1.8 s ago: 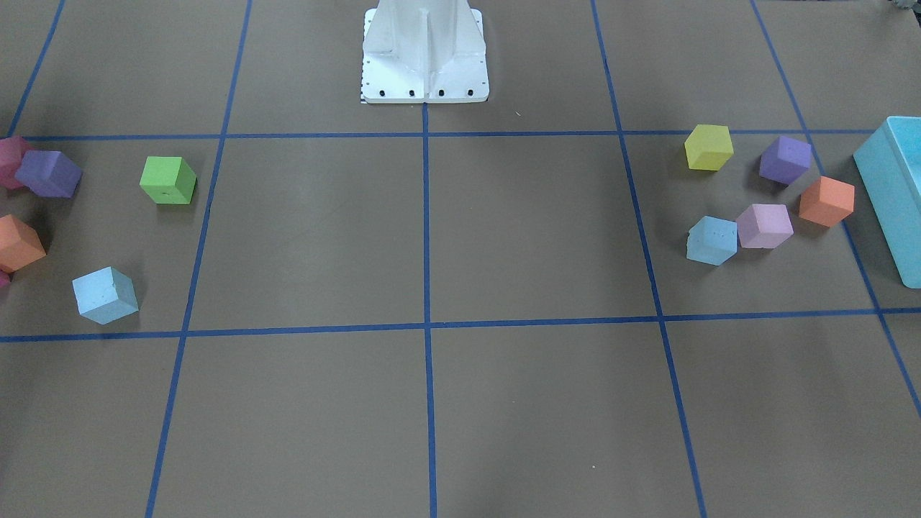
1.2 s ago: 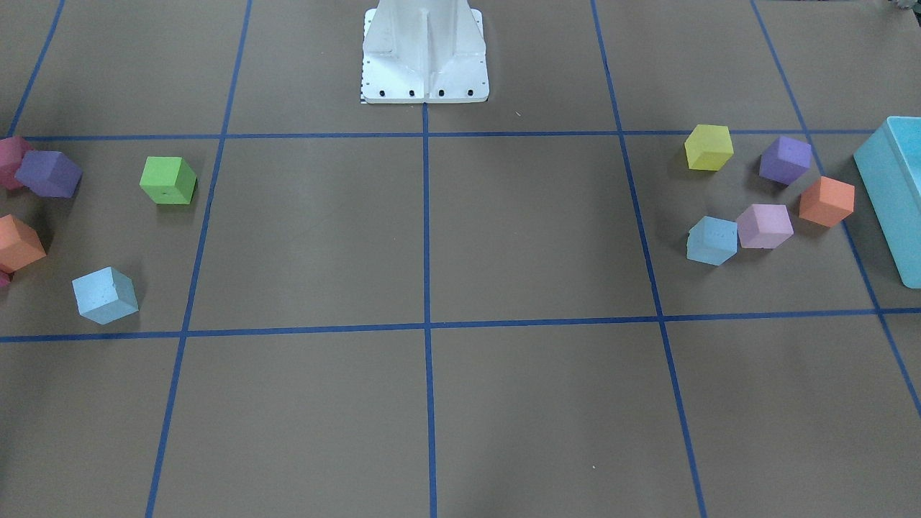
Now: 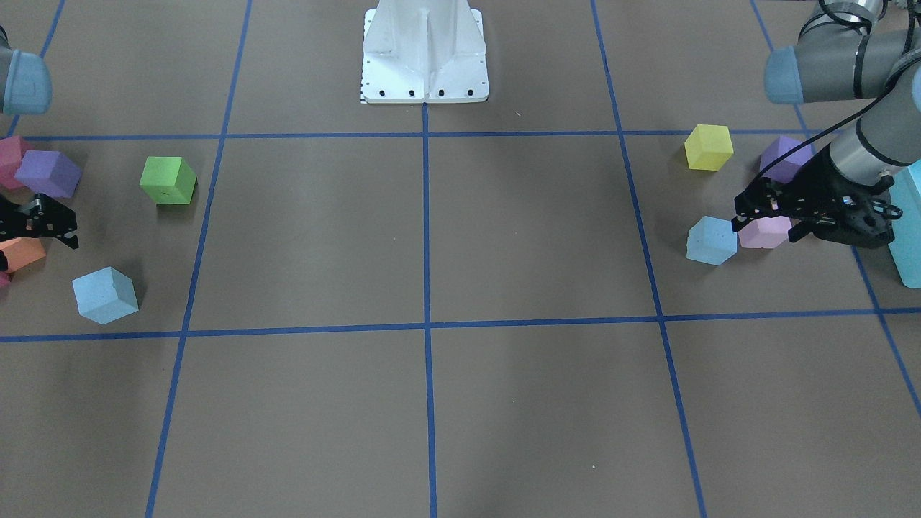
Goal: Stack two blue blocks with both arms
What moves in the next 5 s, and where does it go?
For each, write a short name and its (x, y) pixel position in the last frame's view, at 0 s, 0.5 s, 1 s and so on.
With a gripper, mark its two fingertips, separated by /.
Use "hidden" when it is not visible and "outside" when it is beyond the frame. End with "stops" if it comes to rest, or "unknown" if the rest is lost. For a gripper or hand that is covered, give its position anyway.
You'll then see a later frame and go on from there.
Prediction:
light blue block: (105, 295) (105, 295) (105, 295) (105, 295) (105, 295) (106, 295) (106, 295) (110, 295) (119, 298) (144, 299) (185, 299)
light blue block: (712, 240) (712, 240) (712, 240) (712, 240) (712, 240) (713, 240) (714, 240) (714, 240) (711, 239) (701, 241) (685, 246)
robot's left gripper: (789, 238)/(737, 227) (776, 251)/(725, 239) (771, 255)/(722, 244) (764, 250)/(714, 240) (759, 245)/(709, 234) (753, 244)/(704, 234) (745, 237)/(697, 227) (734, 237)/(689, 228) (725, 239)/(690, 232) (715, 238)/(686, 232) (702, 241)/(671, 235)
robot's right gripper: (75, 244)/(10, 263) (117, 267)/(58, 287) (127, 272)/(69, 293) (127, 274)/(69, 295) (131, 278)/(74, 299) (132, 284)/(76, 306) (132, 290)/(83, 309) (135, 291)/(91, 308) (140, 294)/(105, 309) (150, 298)/(117, 313) (184, 305)/(151, 318)

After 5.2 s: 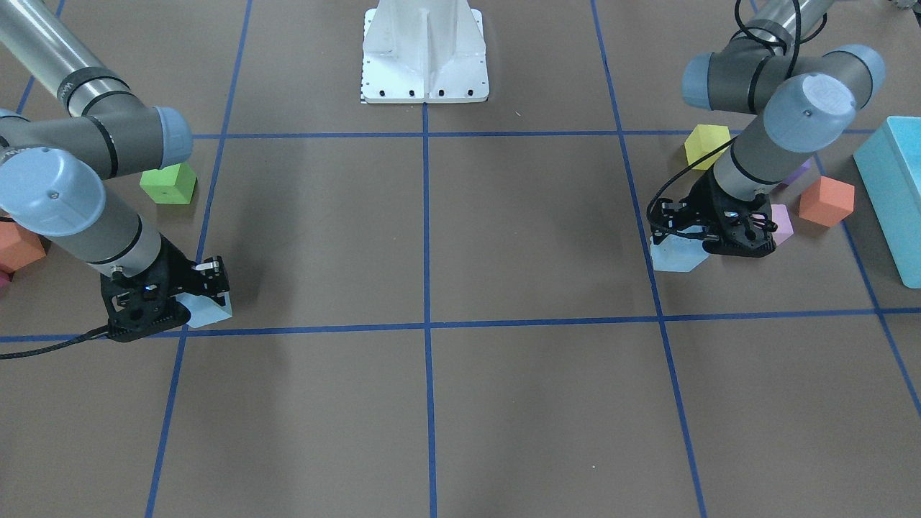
light blue block: (203, 299) (302, 277) (373, 267) (408, 262) (420, 258) stops
light blue block: (678, 248) (648, 252) (624, 257) (606, 258) (593, 256) (577, 253) (530, 255) (483, 257) (451, 254) (434, 249) (430, 248)
robot's left gripper: (691, 243)/(659, 240) (661, 243)/(627, 246) (637, 246)/(603, 253) (616, 248)/(582, 255) (605, 244)/(571, 251) (592, 241)/(557, 248) (554, 244)/(518, 249) (498, 249)/(461, 249) (468, 247)/(431, 245) (452, 242)/(415, 240) (446, 240)/(410, 237)
robot's right gripper: (217, 302)/(185, 312) (315, 283)/(284, 288) (391, 273)/(361, 275) (425, 269)/(396, 270) (436, 261)/(407, 262) (444, 260)/(399, 263) (403, 279)/(350, 284) (351, 301)/(294, 310) (316, 316)/(257, 327) stops

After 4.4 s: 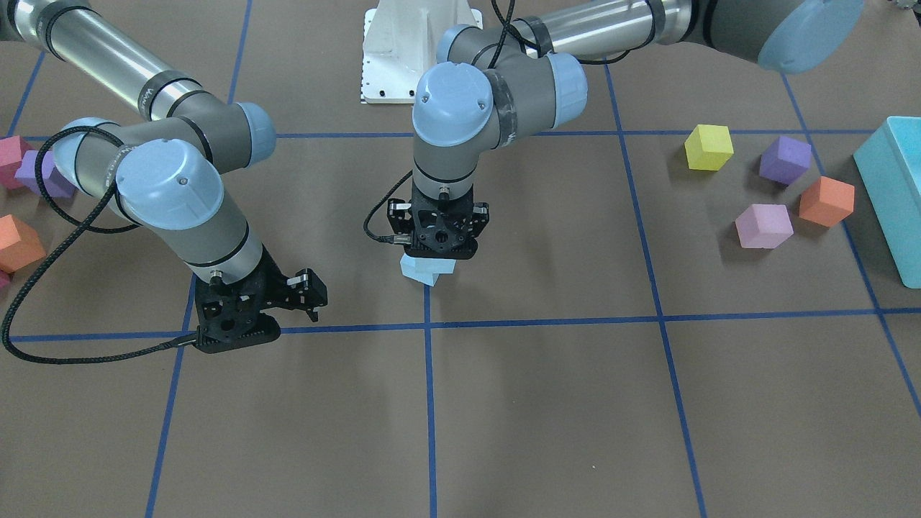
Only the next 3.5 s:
robot's left gripper: (454, 243)/(418, 241) (447, 240)/(411, 237) (445, 241)/(407, 238) (453, 242)/(400, 237) (492, 253)/(432, 245) (698, 273)/(626, 254) outside/(879, 273) outside
robot's right gripper: (314, 317)/(255, 328) (312, 317)/(253, 329) (312, 317)/(253, 328) (312, 315)/(252, 328) (243, 319)/(176, 330) (50, 272)/outside outside outside

